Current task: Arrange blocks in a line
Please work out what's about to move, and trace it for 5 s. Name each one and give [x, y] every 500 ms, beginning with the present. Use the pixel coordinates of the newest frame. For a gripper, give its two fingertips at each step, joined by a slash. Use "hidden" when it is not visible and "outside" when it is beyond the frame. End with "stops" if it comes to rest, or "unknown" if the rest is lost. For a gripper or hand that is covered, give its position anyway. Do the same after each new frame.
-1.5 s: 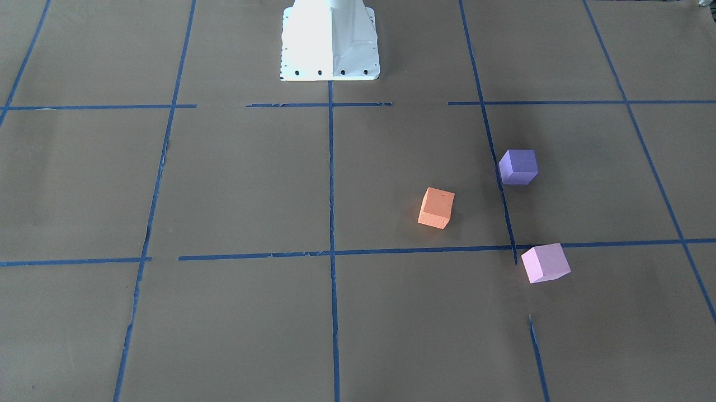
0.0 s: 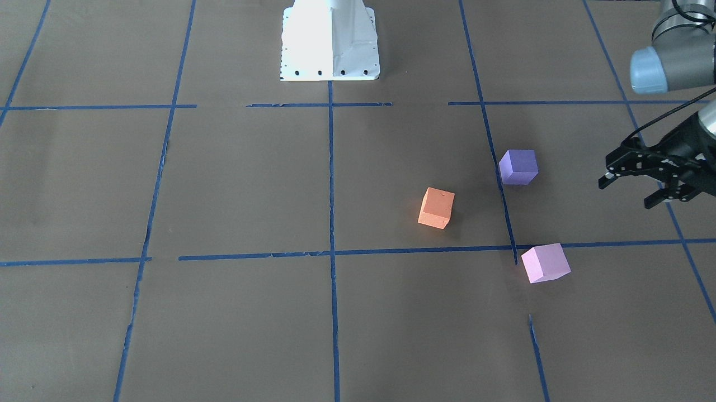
orange block: [436, 208] [436, 208] [436, 208] [436, 208] [446, 211] [457, 213] [485, 215] [512, 216] [531, 217] stops
robot's left gripper: [645, 205]/[602, 186] [515, 222]/[473, 210] [462, 224]/[422, 216] [453, 218]/[415, 211] [449, 217]/[413, 210] [465, 220]/[443, 217] [531, 222]/[510, 222] [541, 221]/[517, 221] [555, 216]/[518, 218] [641, 209]/[596, 207] outside/[711, 169]

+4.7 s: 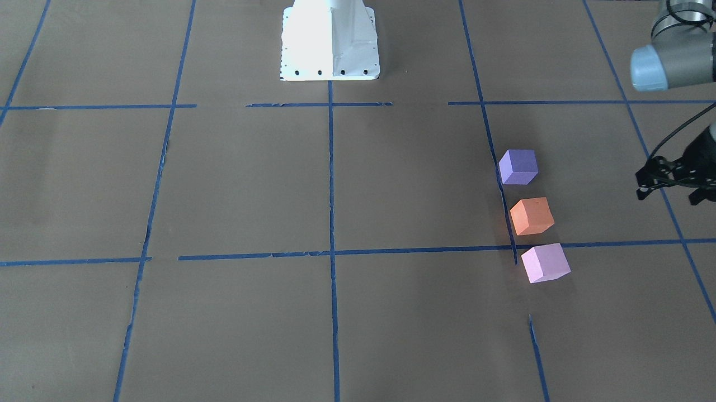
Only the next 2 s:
robot's left gripper: [688, 201]/[640, 196] outside stops

